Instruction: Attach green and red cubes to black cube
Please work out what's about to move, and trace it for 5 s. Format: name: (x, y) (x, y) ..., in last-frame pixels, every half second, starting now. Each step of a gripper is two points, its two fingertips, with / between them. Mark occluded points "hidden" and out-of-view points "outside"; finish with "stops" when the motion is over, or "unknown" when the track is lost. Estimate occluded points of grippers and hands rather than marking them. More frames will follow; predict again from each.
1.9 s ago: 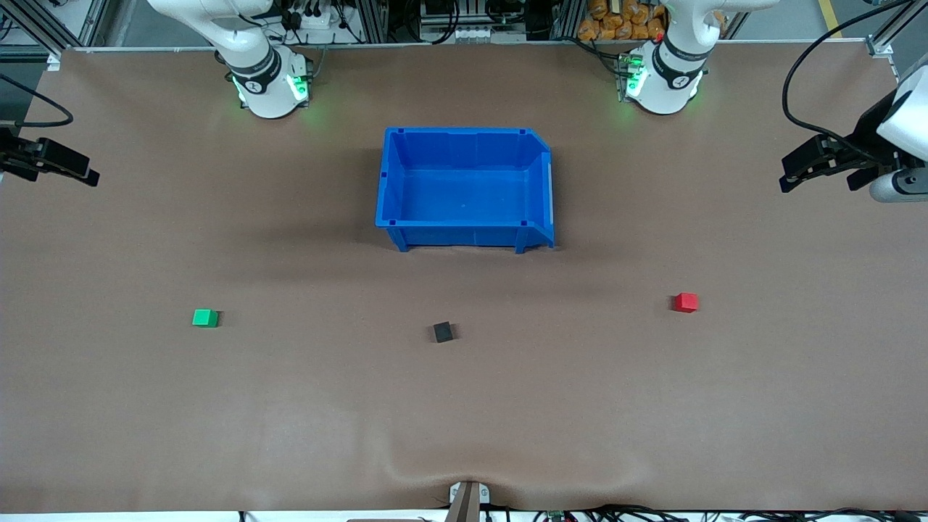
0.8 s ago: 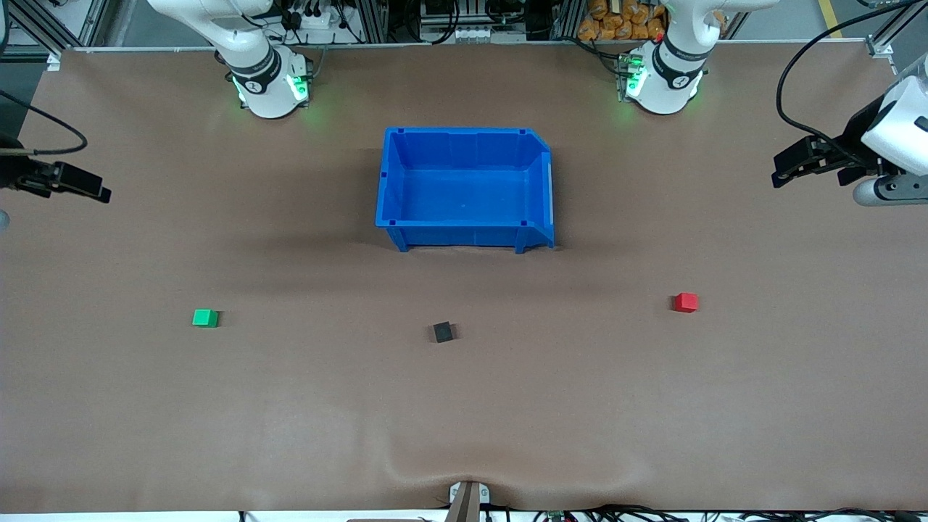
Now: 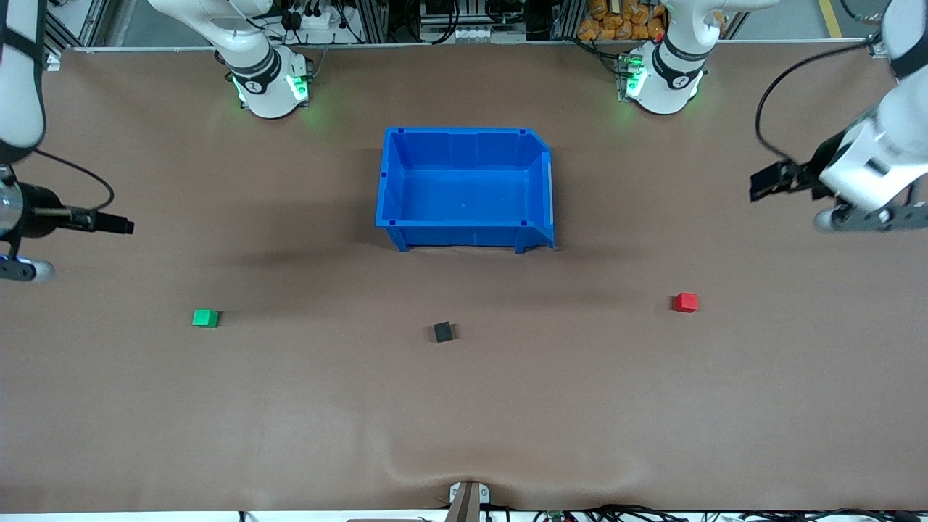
red cube: (686, 303) (686, 303) (686, 303) (686, 303) (686, 303) (686, 303) (686, 303) (686, 303) (683, 303) (683, 304) (666, 312)
robot's left gripper: (757, 202)/(816, 199) (726, 235)/(777, 233) (705, 259)/(752, 257) (689, 280)/(733, 280) (689, 299)/(731, 297) (678, 307)/(717, 306) (677, 311)/(715, 309) (673, 311)/(709, 310) (678, 310)/(700, 310) stops
robot's right gripper: (82, 221)/(131, 228) (100, 249)/(145, 257) (146, 274)/(187, 279) (153, 312)/(192, 318) (156, 330)/(195, 330) (169, 326)/(207, 325) (176, 317)/(214, 316) (183, 319)/(220, 318) (182, 319)/(220, 318) (197, 315)/(214, 314) (186, 335)/(202, 326)

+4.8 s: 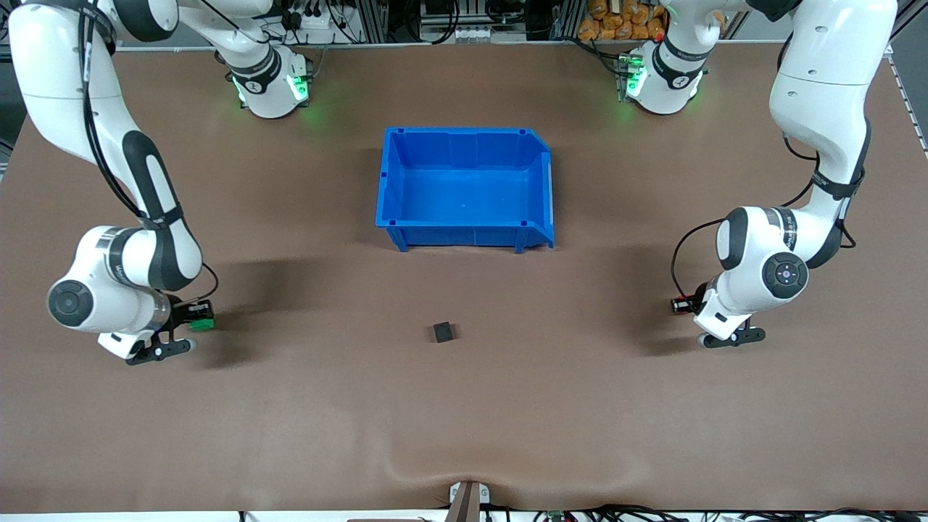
green cube: (202, 320) hidden hidden hidden hidden hidden hidden hidden hidden hidden (423, 332)
red cube: (683, 304) (649, 319) (616, 334) (589, 341) (563, 337) (551, 332) (540, 330) (536, 329) (535, 329) (509, 334) (483, 339)
robot's left gripper: (680, 312)/(696, 310) (673, 323)/(686, 315) (618, 342)/(626, 328) (587, 349)/(590, 334) (562, 344)/(565, 329) (557, 342)/(559, 326) (544, 338)/(545, 322) (537, 339)/(538, 323) (540, 337)/(541, 321) (534, 339)/(534, 322) (487, 349)/(488, 333)
robot's right gripper: (193, 319)/(208, 315) (203, 349)/(217, 336) (286, 349)/(293, 333) (351, 346)/(353, 329) (379, 347)/(379, 330) (394, 341)/(396, 325) (409, 346)/(412, 330) (418, 341)/(420, 326) (419, 346)/(423, 315) (403, 353)/(411, 314) (324, 352)/(348, 311)

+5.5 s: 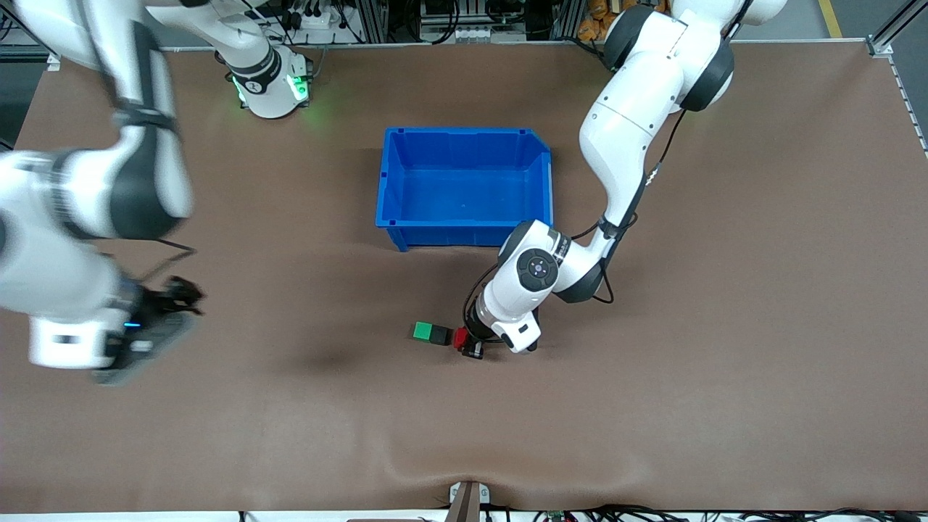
robot's left gripper: (464, 348)/(466, 332) (463, 346)/(465, 331) (460, 348)/(462, 333) (452, 347)/(453, 332) (453, 346)/(453, 331) (456, 345)/(455, 329) (455, 345)/(455, 309) (474, 344)/(480, 303) (544, 324)/(566, 282) (632, 275)/(668, 239) (706, 212)/(761, 193)
robot's right gripper: (144, 347)/(193, 312) (57, 276)/(111, 249) (79, 221)/(133, 204) (39, 196)/(95, 186) (48, 191)/(104, 190) (61, 188)/(114, 193) (59, 188)/(112, 193) (52, 187)/(105, 192) stops

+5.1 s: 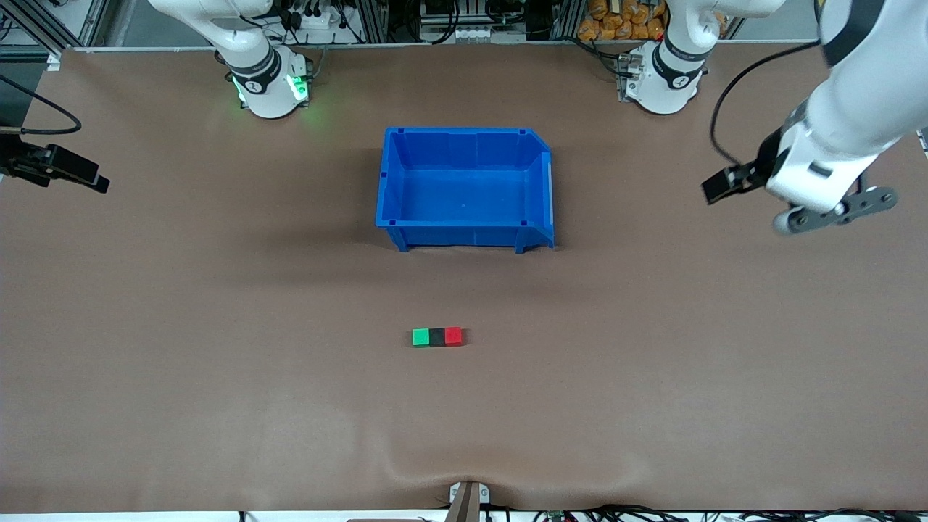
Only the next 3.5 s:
robot's left gripper: (716, 200)/(773, 184) (774, 165)/(836, 160) (798, 164)/(864, 158) (794, 166)/(861, 160) (789, 158)/(855, 152) (785, 145)/(852, 141) (786, 150)/(852, 146) (783, 155)/(848, 151)

